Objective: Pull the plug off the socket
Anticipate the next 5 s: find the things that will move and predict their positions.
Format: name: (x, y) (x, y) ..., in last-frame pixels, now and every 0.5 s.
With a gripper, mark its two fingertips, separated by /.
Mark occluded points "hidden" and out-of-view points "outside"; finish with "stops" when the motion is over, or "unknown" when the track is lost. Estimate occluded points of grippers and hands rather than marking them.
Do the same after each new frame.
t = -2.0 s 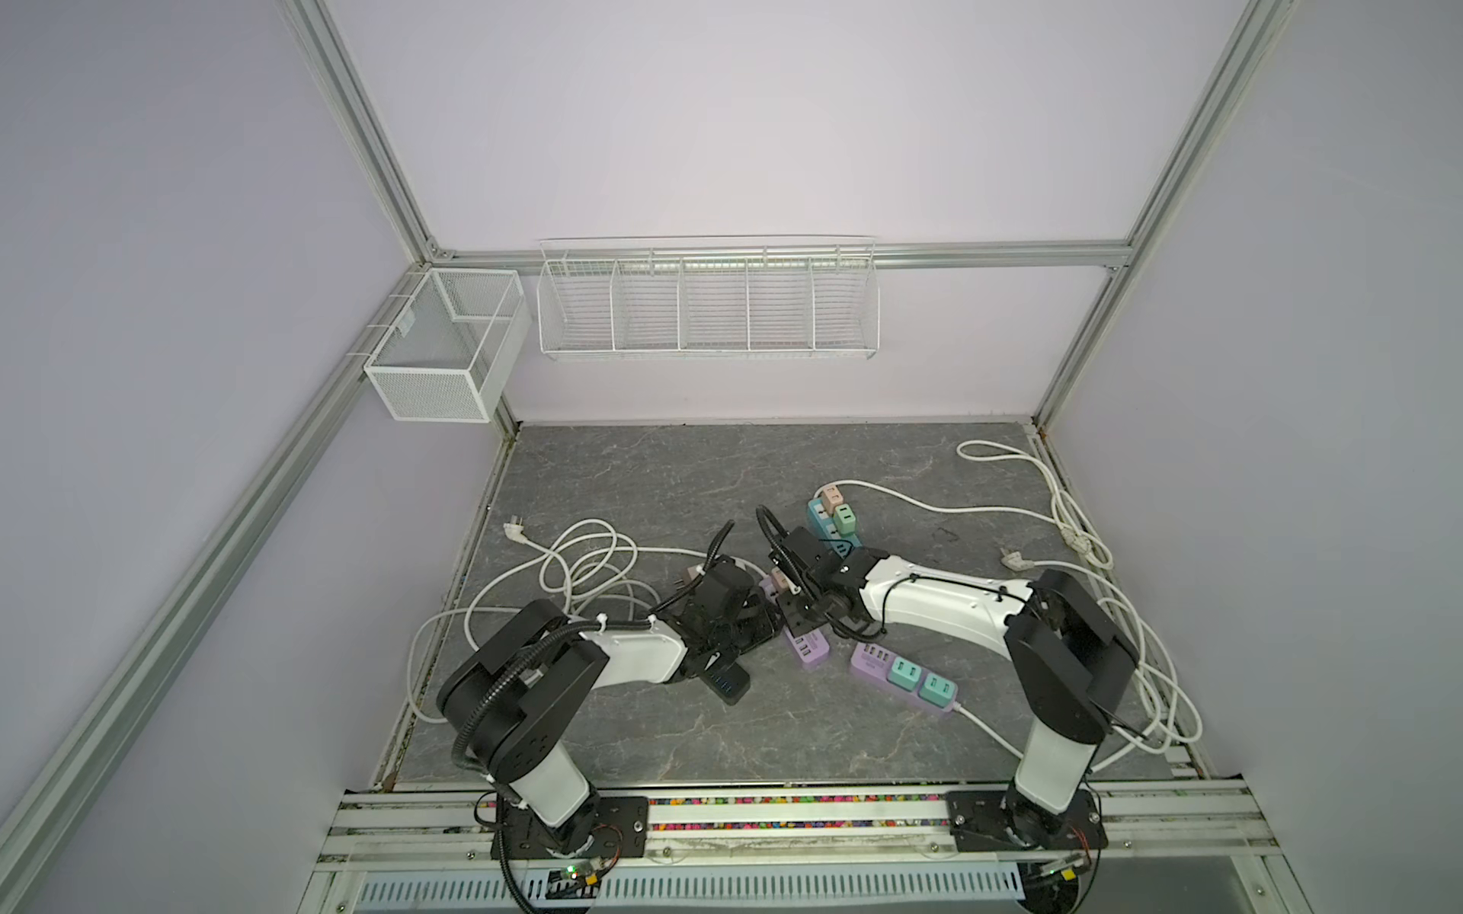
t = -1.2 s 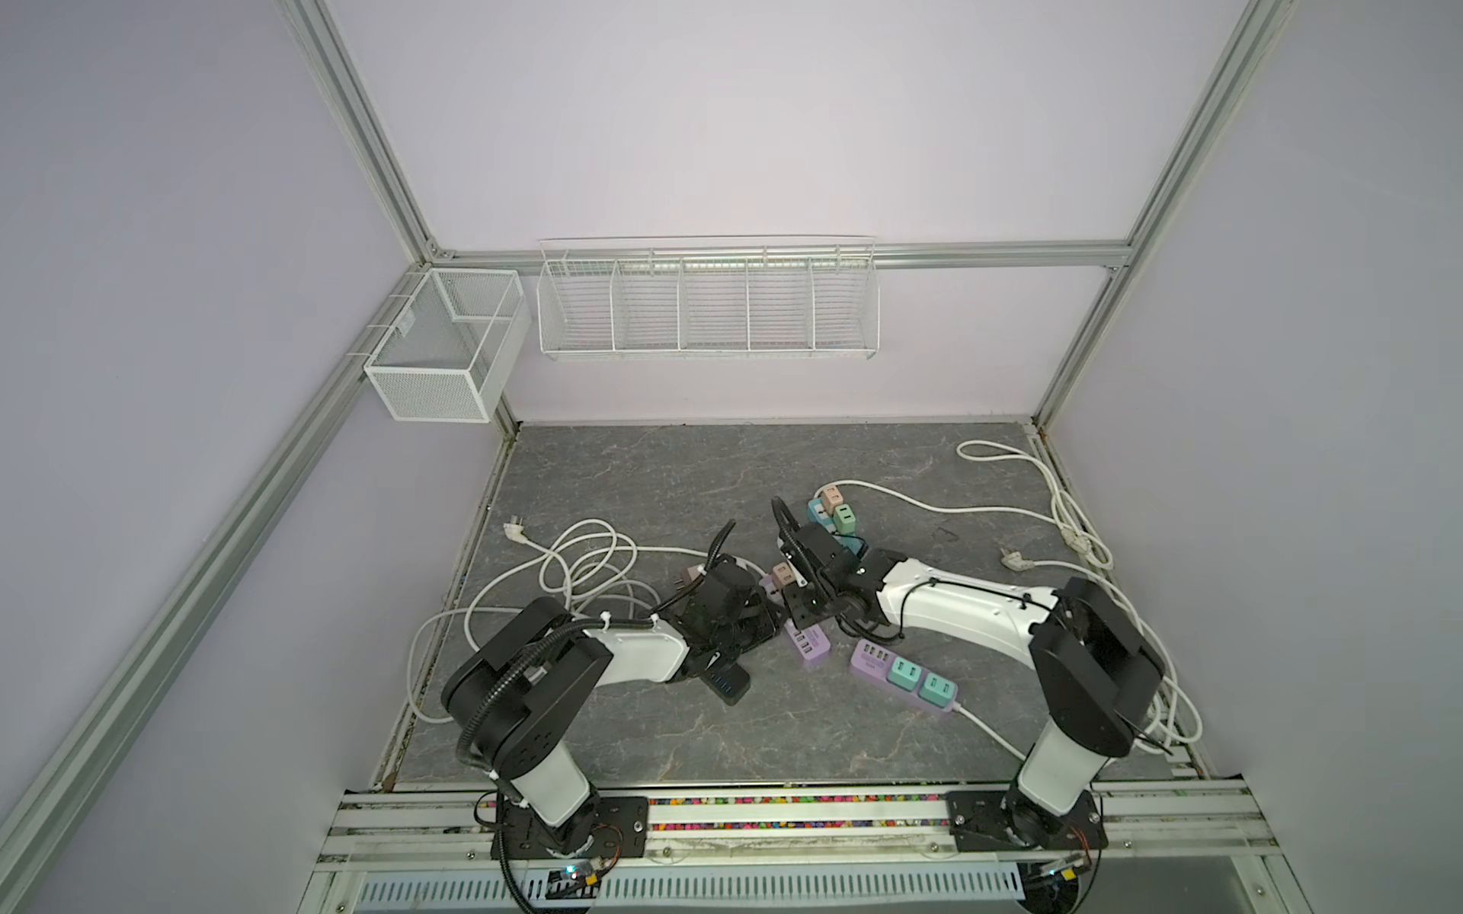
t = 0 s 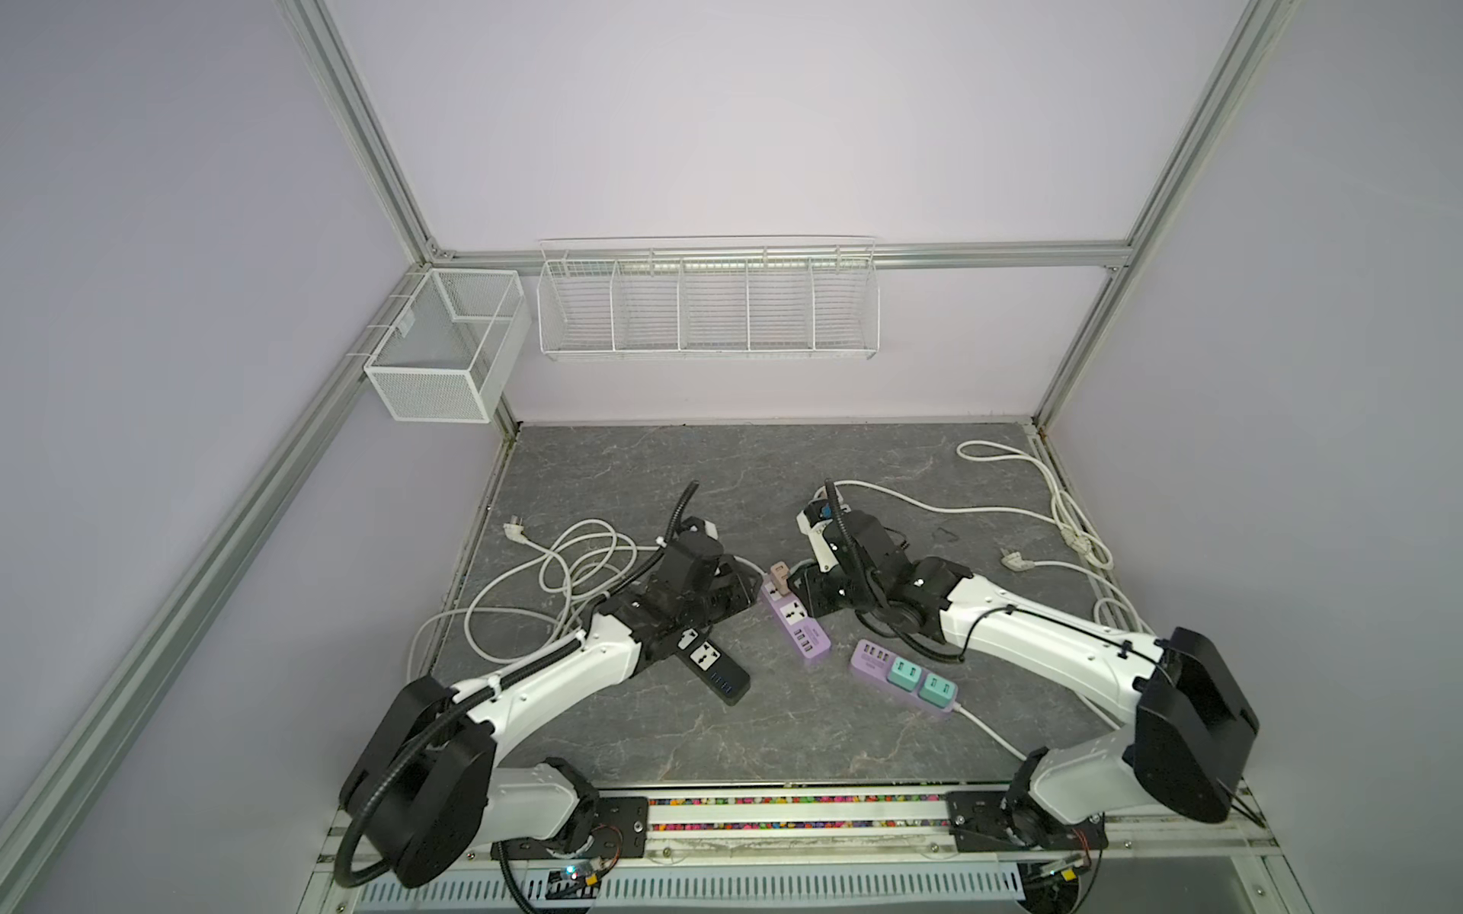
left gripper: (752, 578)/(754, 603) (712, 595)/(713, 622) (688, 611)/(695, 636) (686, 615)/(695, 640) (686, 615)/(695, 640) (687, 613)/(697, 638) (704, 602)/(711, 629) (734, 583)/(736, 612) (753, 570)/(760, 595) (762, 573)/(767, 594) (764, 577)/(768, 594)
right gripper: (789, 583)/(802, 608) (745, 617)/(759, 640) (726, 628)/(740, 651) (722, 628)/(739, 652) (722, 626)/(741, 654) (724, 618)/(742, 649) (739, 597)/(756, 629) (766, 564)/(779, 596) stops

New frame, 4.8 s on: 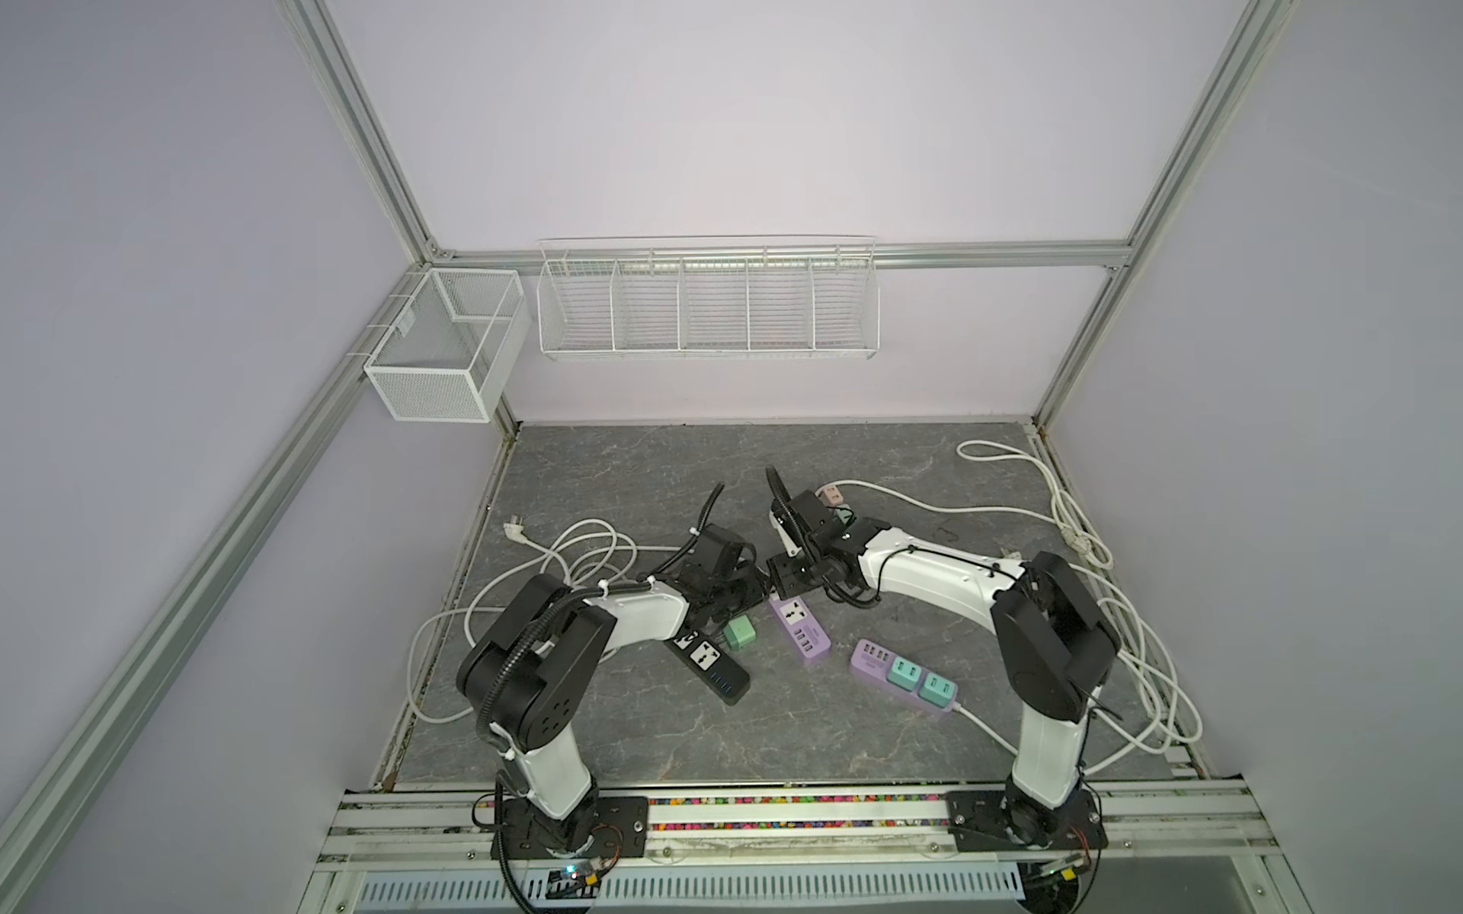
left gripper: (764, 576)/(768, 594) (764, 578)/(768, 594) (763, 578)/(768, 594) (762, 580)/(767, 594) (761, 580)/(766, 594) (761, 580)/(766, 594) (761, 580)/(766, 594) (761, 583)/(766, 597) (761, 587)/(766, 601) (741, 589)/(745, 609) (721, 594)/(724, 619)
right gripper: (768, 564)/(779, 594) (770, 569)/(782, 596) (770, 571)/(782, 594) (770, 571)/(782, 594) (770, 571)/(782, 594) (770, 572)/(781, 595) (768, 574)/(779, 596) (771, 563)/(783, 586) (779, 548)/(793, 574) (772, 585)/(785, 609) (764, 620)/(777, 643)

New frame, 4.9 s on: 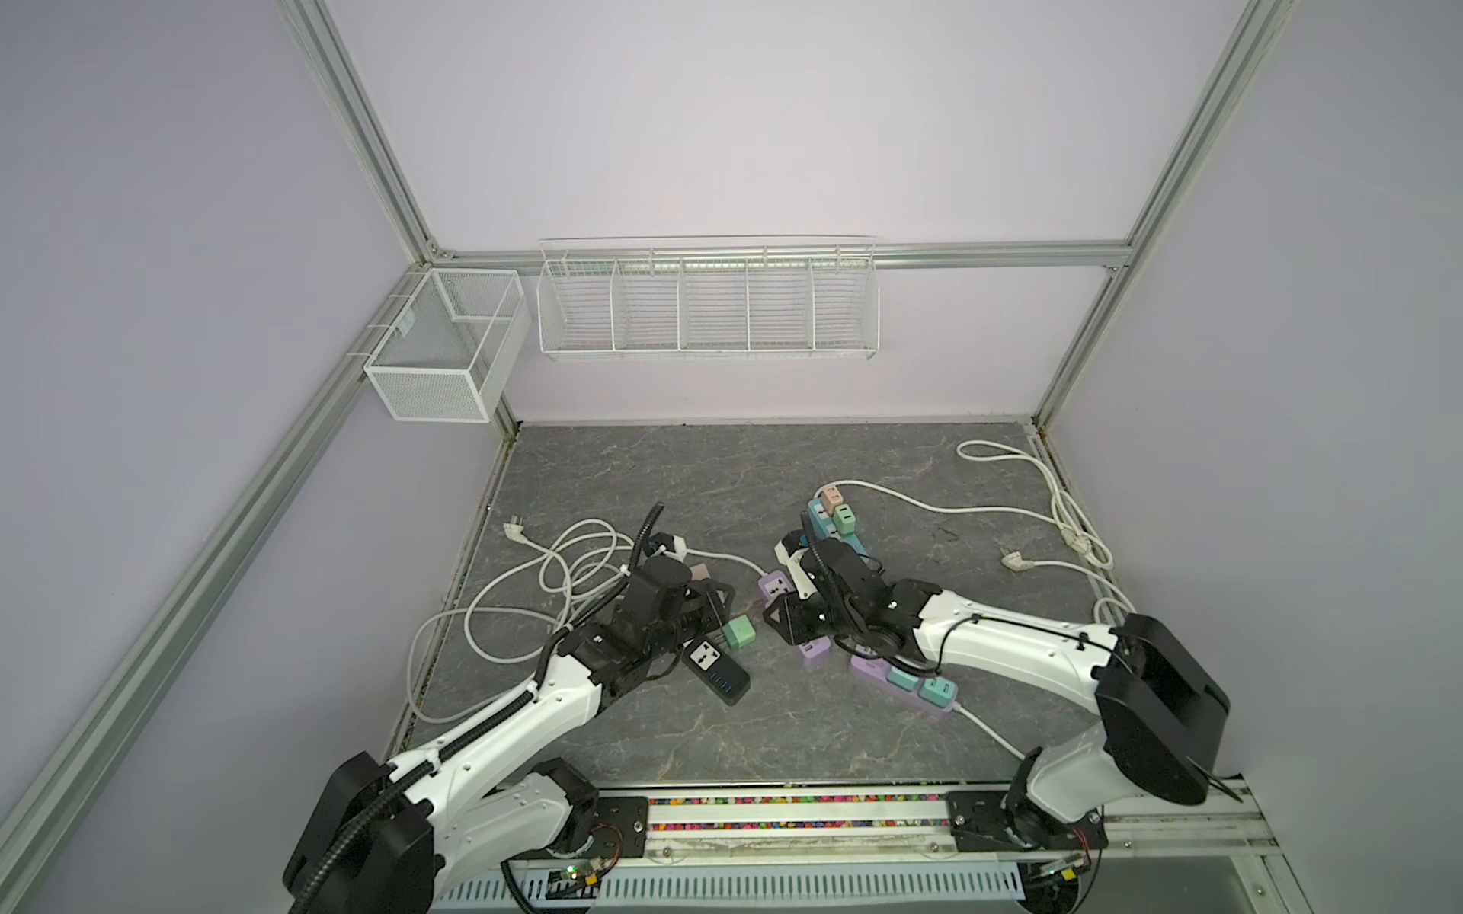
left gripper: (727, 590)/(729, 615) (704, 607)/(710, 633) (692, 615)/(700, 640) (690, 615)/(699, 640) (690, 615)/(699, 640) (697, 608)/(706, 633) (728, 585)/(734, 613) (764, 554)/(769, 582) (786, 544)/(784, 571) (790, 542)/(788, 569) (798, 547)/(794, 574)
right gripper: (766, 612)/(779, 635) (758, 640)/(771, 663) (749, 653)/(763, 675) (736, 656)/(750, 679) (736, 656)/(750, 681) (736, 647)/(752, 676) (783, 591)/(795, 624) (819, 553)/(824, 587) (825, 539)/(830, 571) (831, 541)/(836, 569) (834, 556)/(840, 584)

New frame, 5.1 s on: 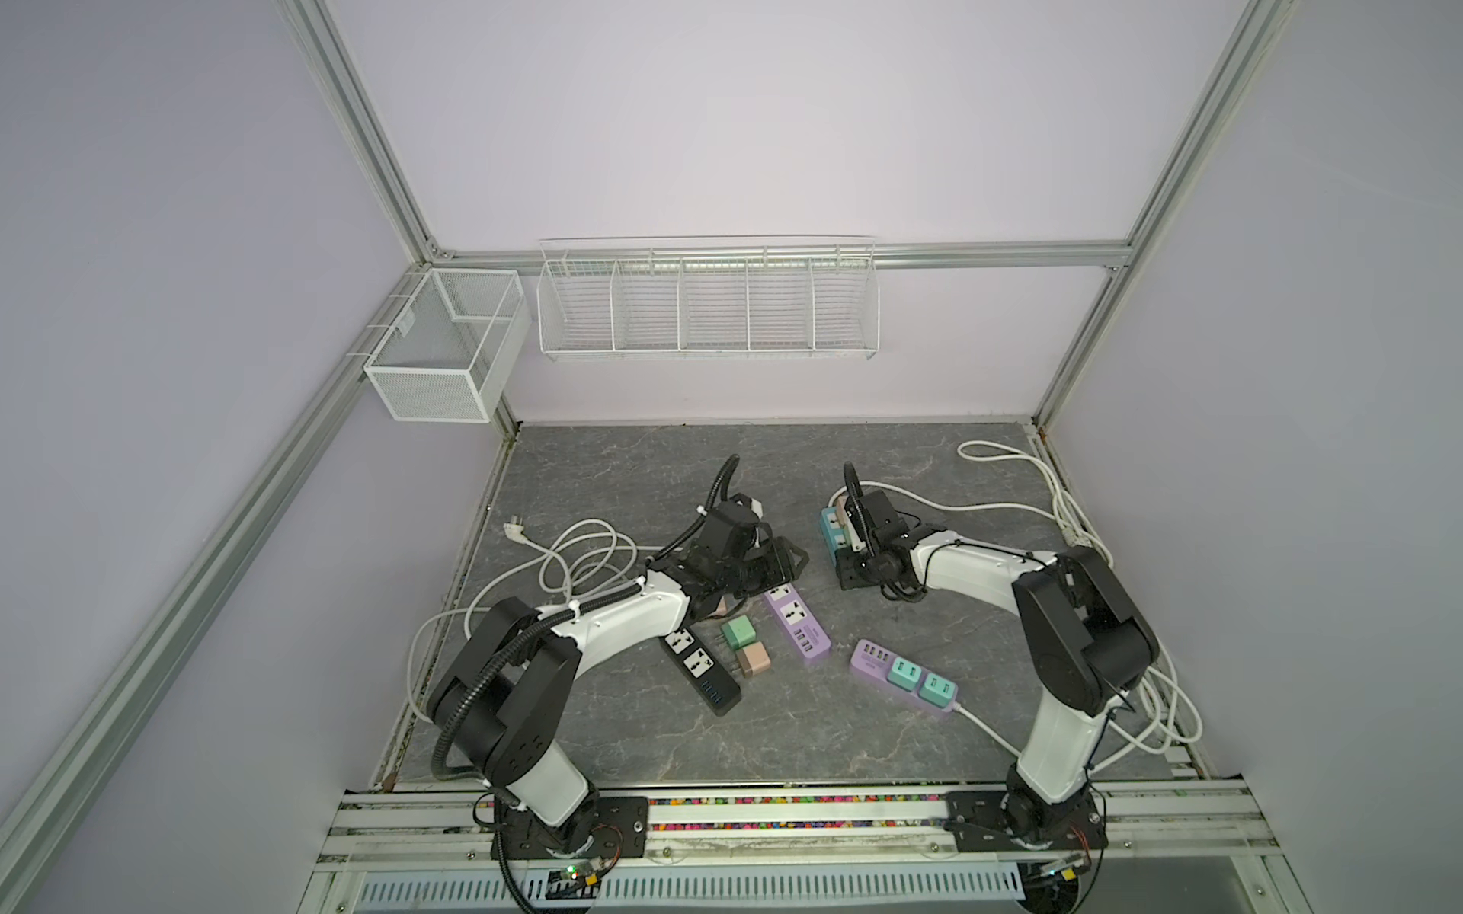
blue power strip: (844, 548) (850, 587) (853, 596) stops
left gripper: (800, 548)/(795, 576) (814, 562)/(807, 587) (821, 567)/(814, 592) (827, 569)/(823, 593) (834, 572)/(832, 593) (839, 574)/(840, 594) stops
right gripper: (834, 560)/(841, 587) (846, 606)/(855, 635) (839, 615)/(848, 647) (845, 597)/(852, 629) (852, 579)/(856, 611) (856, 565)/(859, 597) stops

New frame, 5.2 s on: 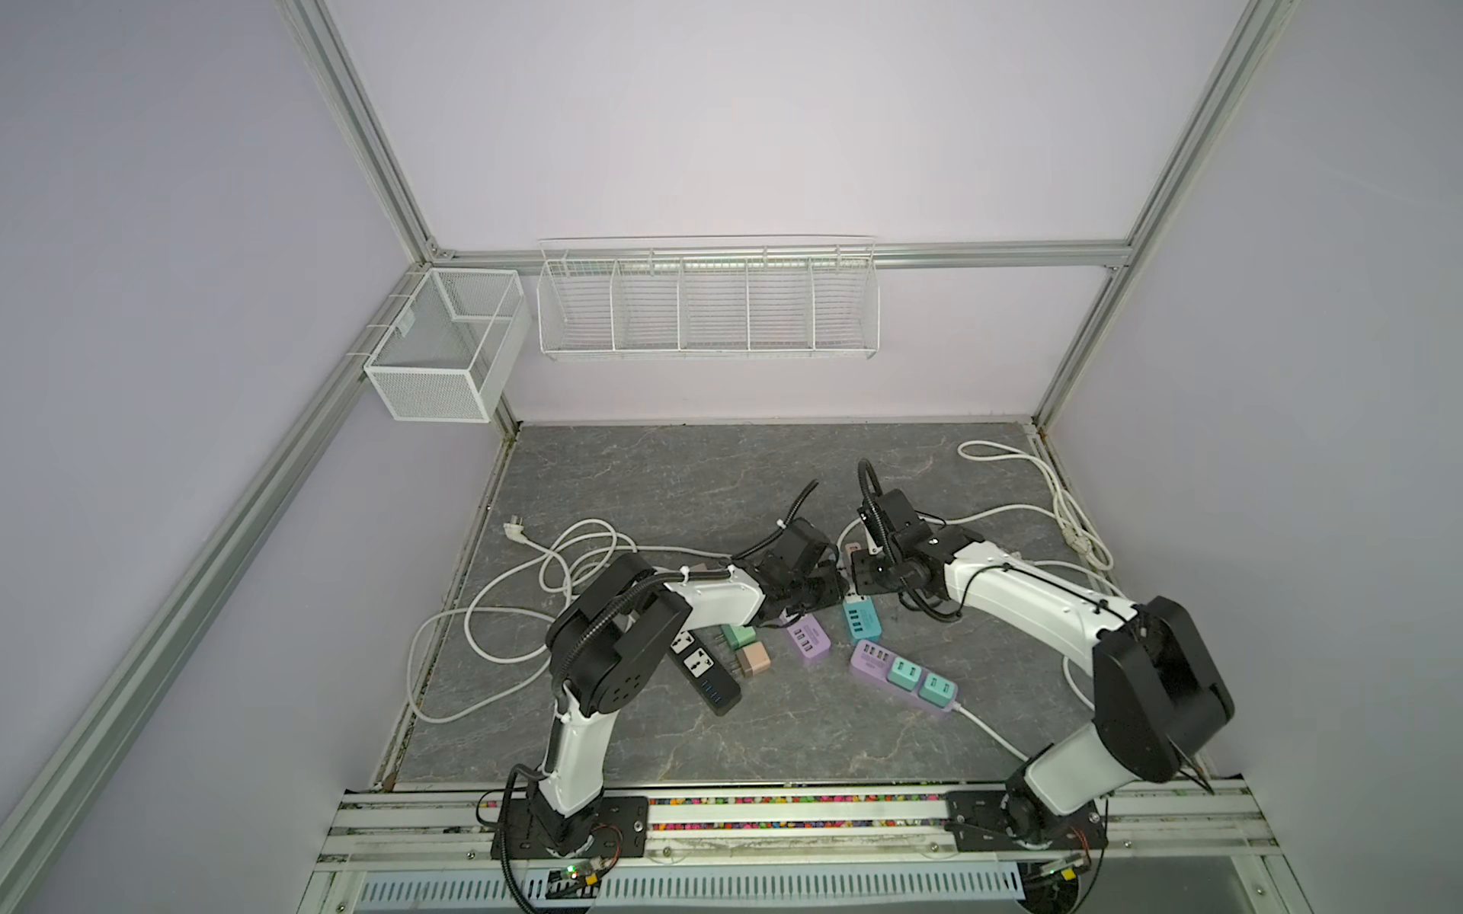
left gripper: (841, 578)/(844, 594) (839, 578)/(842, 596) (835, 571)/(834, 593) (827, 574)/(824, 598) (818, 580)/(814, 606) (818, 580)/(814, 606) (818, 579)/(814, 606) (818, 578)/(814, 606) (830, 558)/(826, 585) (832, 546)/(830, 571) (832, 552)/(831, 572)
right gripper: (853, 567)/(857, 590) (872, 558)/(878, 581) (897, 579)/(906, 600) (904, 585)/(914, 606) (905, 585)/(917, 606) (907, 589)/(920, 609) (912, 582)/(926, 607) (919, 576)/(933, 603) (903, 561)/(911, 590) (869, 542)/(873, 571) (847, 545)/(852, 574)

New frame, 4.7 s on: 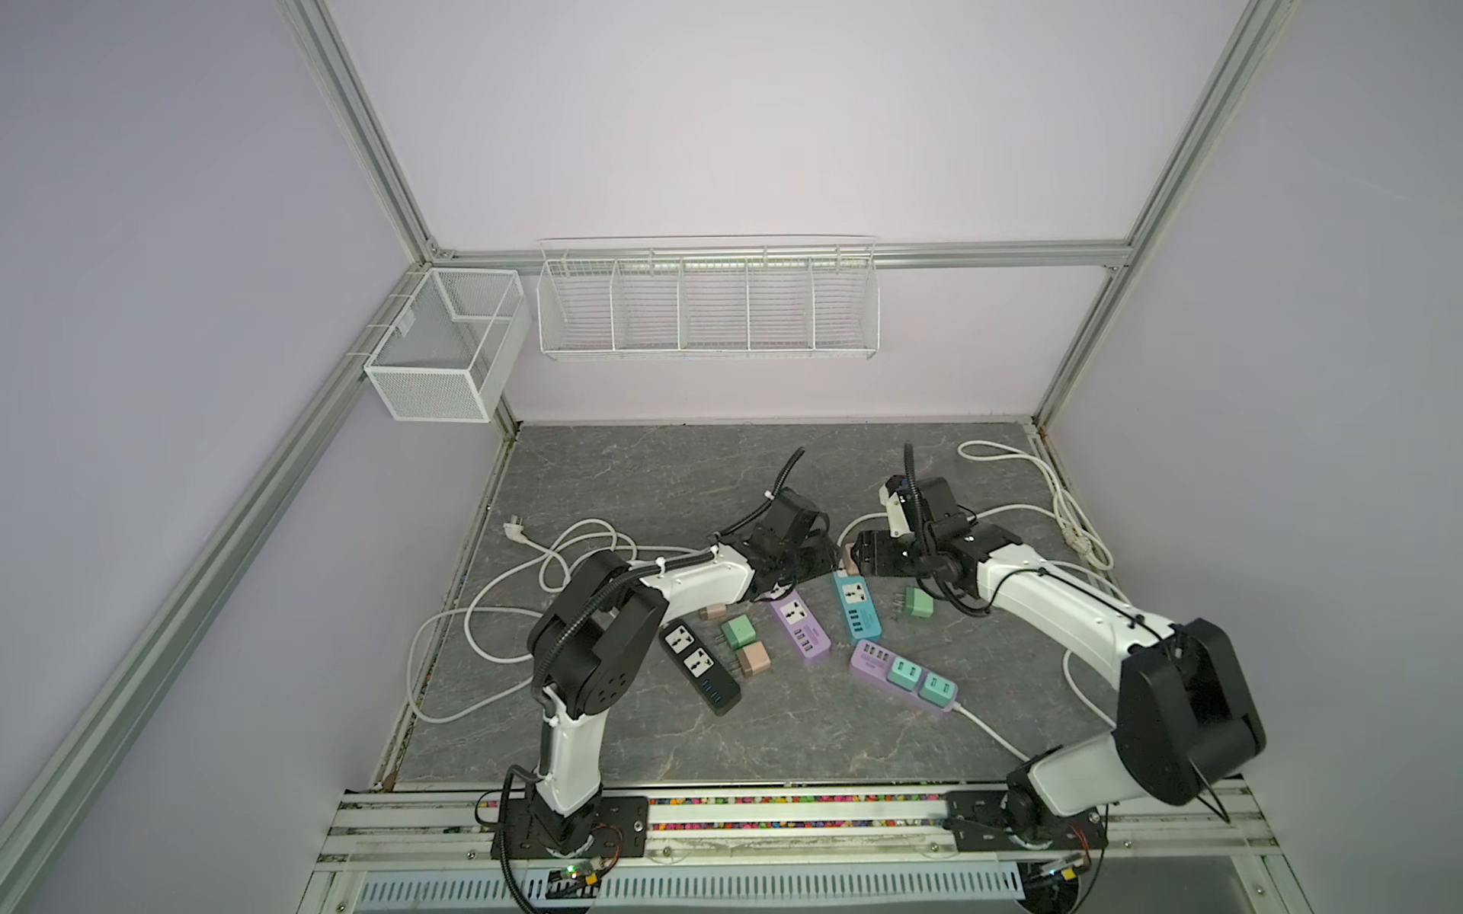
right gripper: (855, 542)/(860, 571) (842, 547)/(847, 577) (839, 550)/(844, 578) (837, 552)/(842, 577) (837, 553)/(841, 576) (837, 553)/(841, 576) (842, 556)/(847, 579) (848, 560)/(853, 583) (869, 551)/(875, 574) (888, 546)/(896, 569) (895, 550)/(904, 572)

